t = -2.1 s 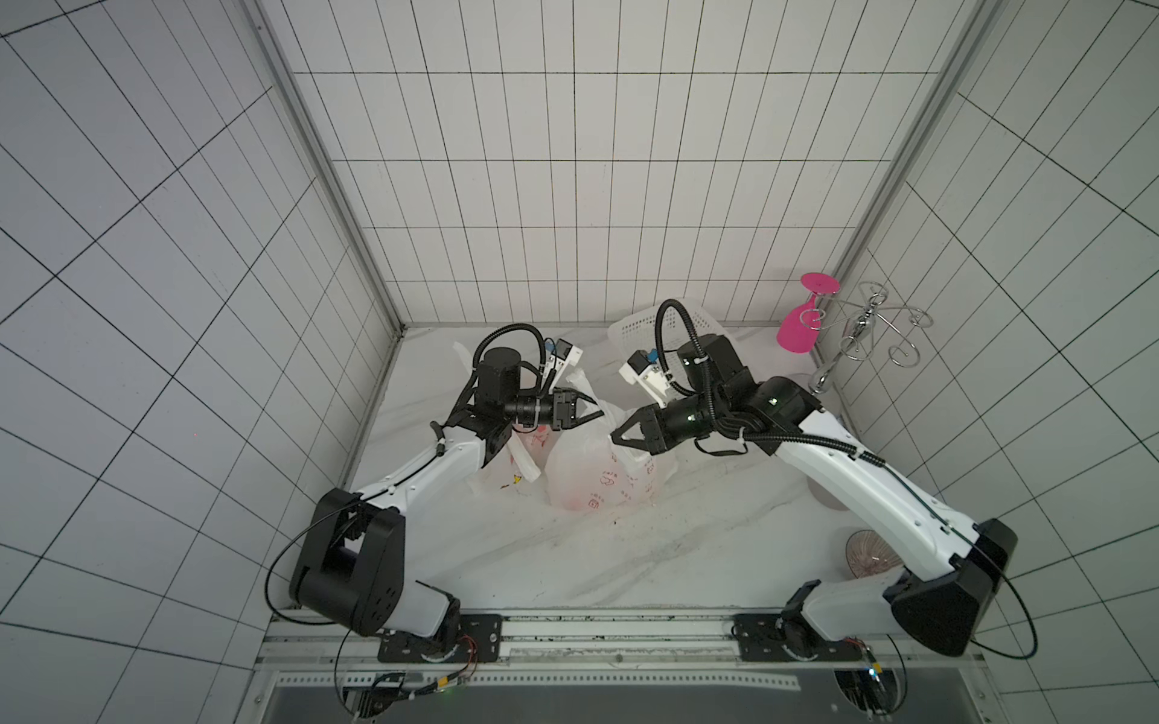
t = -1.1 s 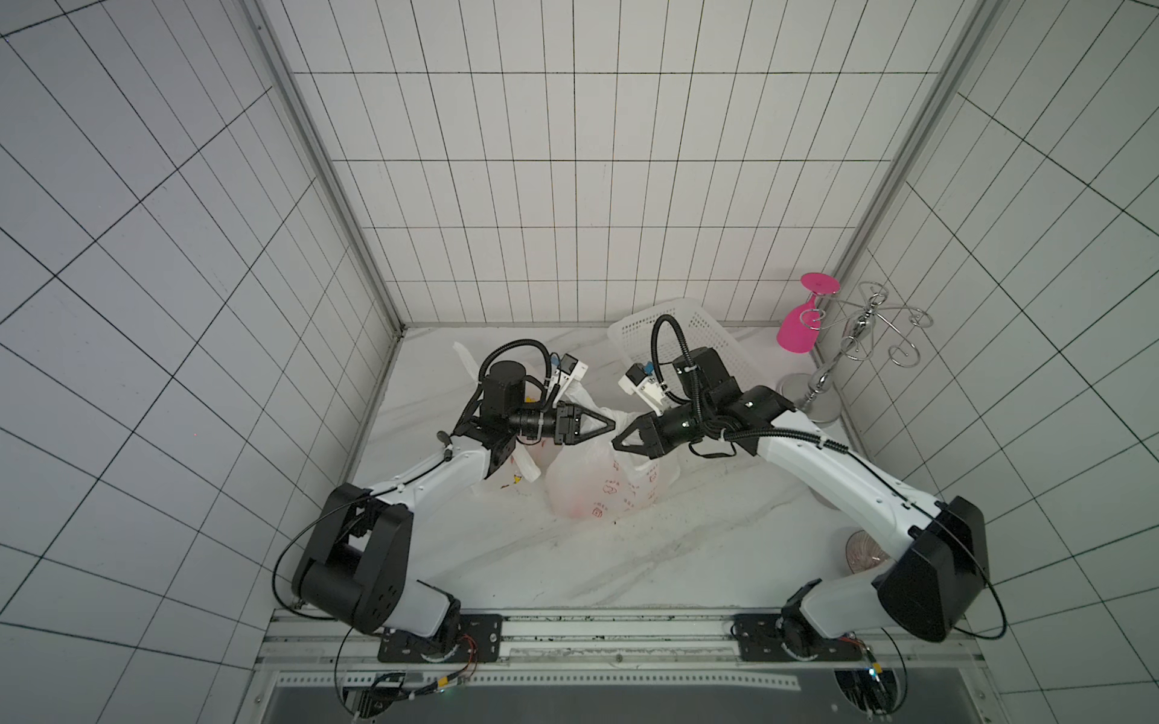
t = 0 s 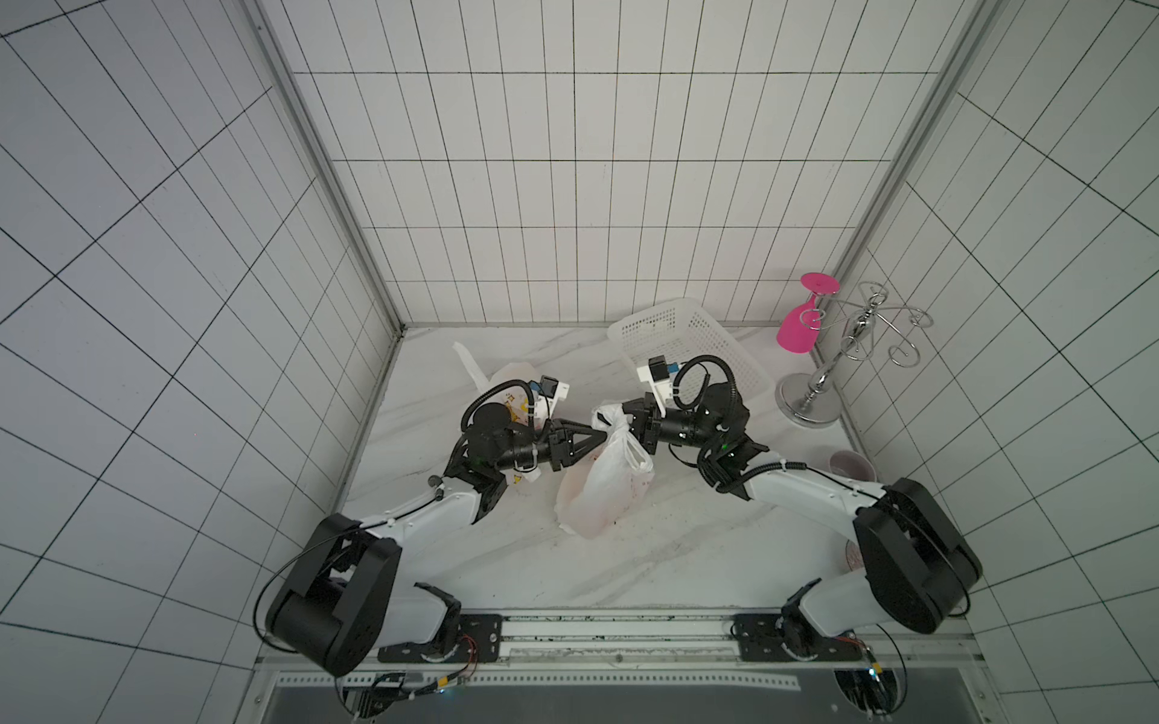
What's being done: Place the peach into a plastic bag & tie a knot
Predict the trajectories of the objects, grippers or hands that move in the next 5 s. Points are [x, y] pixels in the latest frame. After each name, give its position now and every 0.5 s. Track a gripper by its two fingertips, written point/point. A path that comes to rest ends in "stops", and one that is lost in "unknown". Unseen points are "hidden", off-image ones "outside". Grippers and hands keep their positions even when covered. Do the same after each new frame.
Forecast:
robot's right gripper: [634, 445]/[653, 418] [619, 465]/[627, 448] [615, 461]/[619, 453] [625, 434]/[625, 433] [617, 446]/[622, 441] [616, 410]/[620, 406] [608, 402]/[610, 400] [616, 400]/[617, 399] [607, 409]/[607, 408] [599, 414]/[600, 412] [598, 415]/[598, 415]

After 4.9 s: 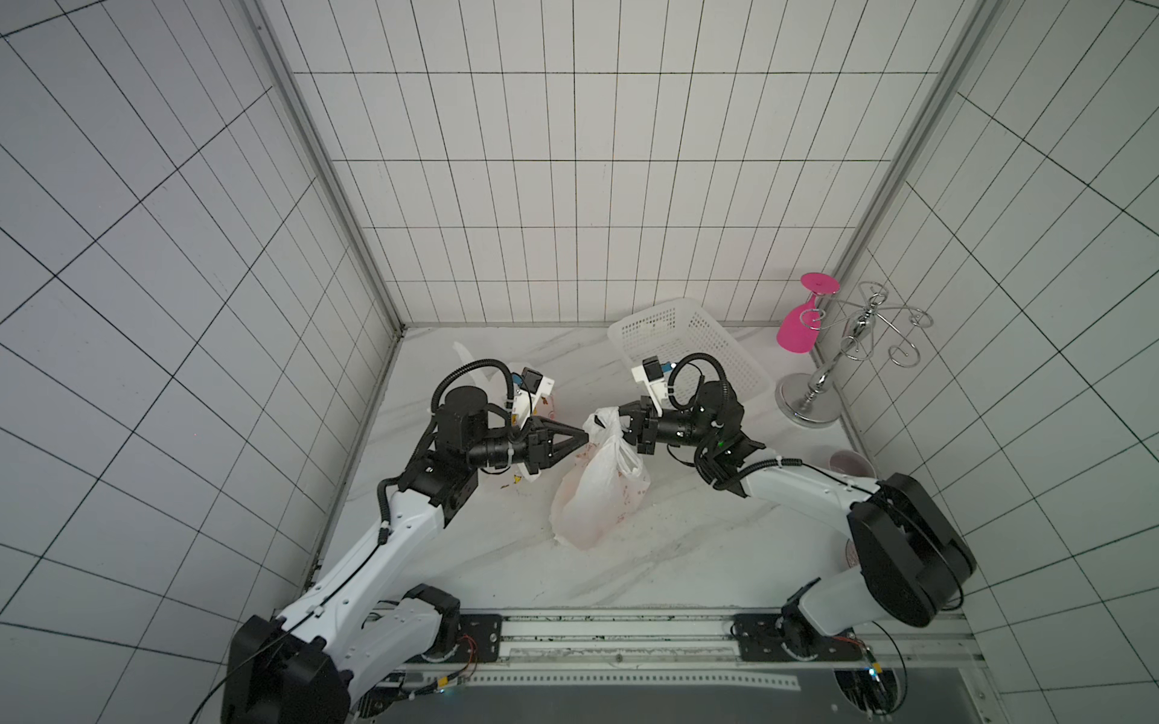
robot's left gripper: [599, 432]/[601, 436] [595, 431]/[599, 435] [583, 430]/[585, 433] [590, 433]/[595, 436] [592, 429]/[599, 434] [593, 429]/[595, 431] [578, 428]/[581, 429] [583, 433]/[587, 437] [585, 435]/[591, 438] [581, 427]/[581, 427] [574, 432]/[574, 432]

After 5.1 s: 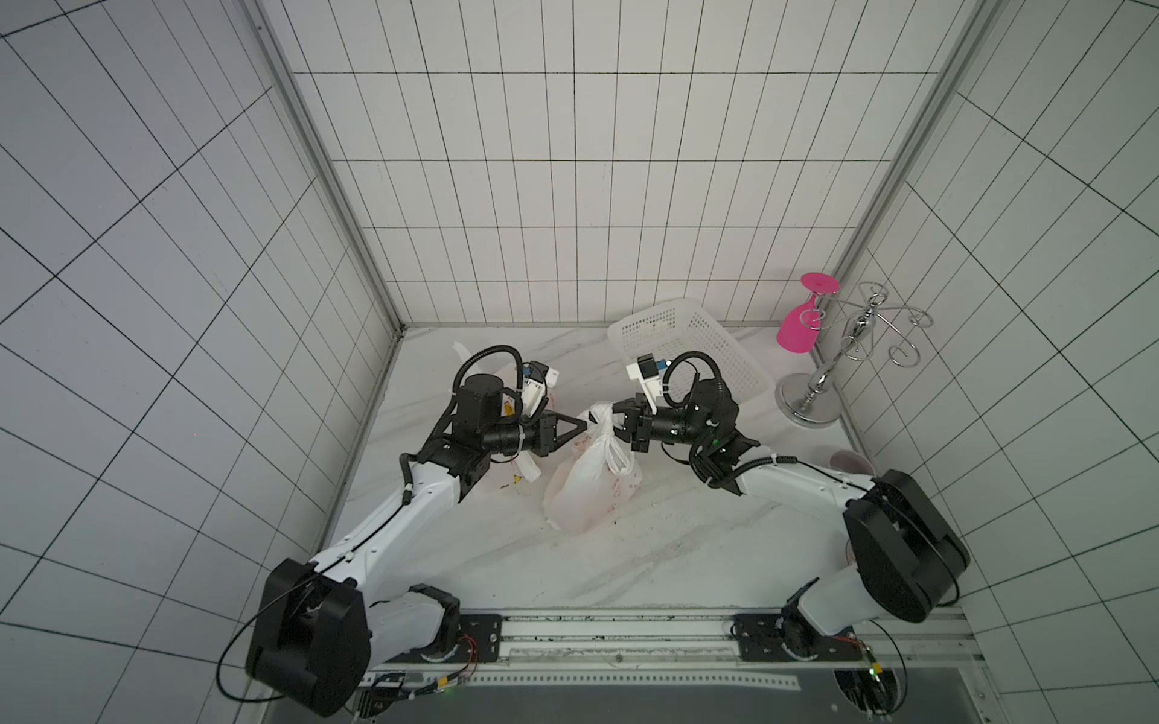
translucent white plastic bag: [592, 476] [588, 477] [587, 473] [587, 471] [587, 471] [587, 471] [587, 471] [587, 470] [593, 465] [614, 455] [618, 455]
robot's left gripper: [568, 431]/[568, 431] [562, 429]/[571, 434] [580, 428]/[588, 430] [577, 425]/[577, 425] [564, 423]/[564, 423] [565, 417]/[565, 417] [570, 419]/[570, 419] [571, 418]/[571, 418] [556, 413]/[556, 413] [531, 421]/[531, 421] [523, 422]/[523, 422]
robot's right gripper: [589, 417]/[589, 417] [590, 414]/[591, 414] [588, 416]/[588, 416] [589, 416]/[589, 416] [613, 420]/[618, 415] [609, 460]/[622, 453] [594, 479]/[612, 470] [587, 471]/[603, 464] [631, 447]/[631, 446] [709, 445]/[710, 445] [710, 444]/[711, 444]

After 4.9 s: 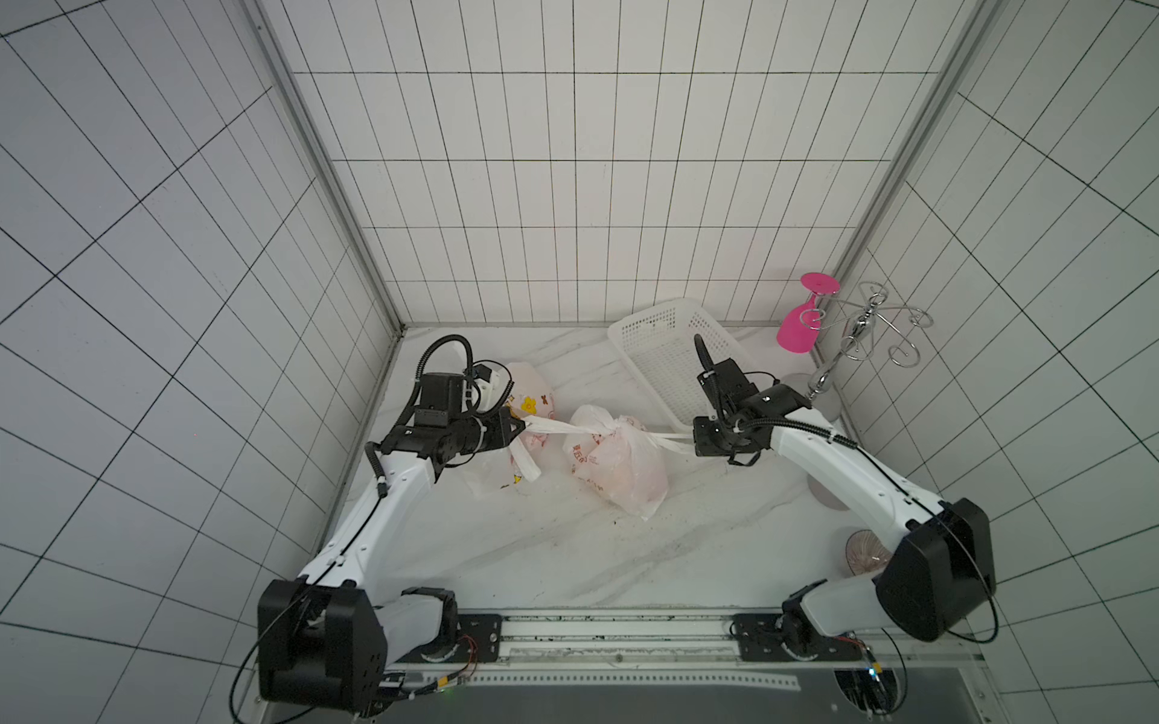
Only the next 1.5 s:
robot's left gripper: [521, 425]/[521, 425] [520, 389]/[540, 388] [436, 378]/[478, 371] [410, 435]/[449, 420]
robot's right gripper: [711, 446]/[712, 446] [698, 439]/[724, 440] [730, 383]/[776, 390] [743, 401]/[789, 408]

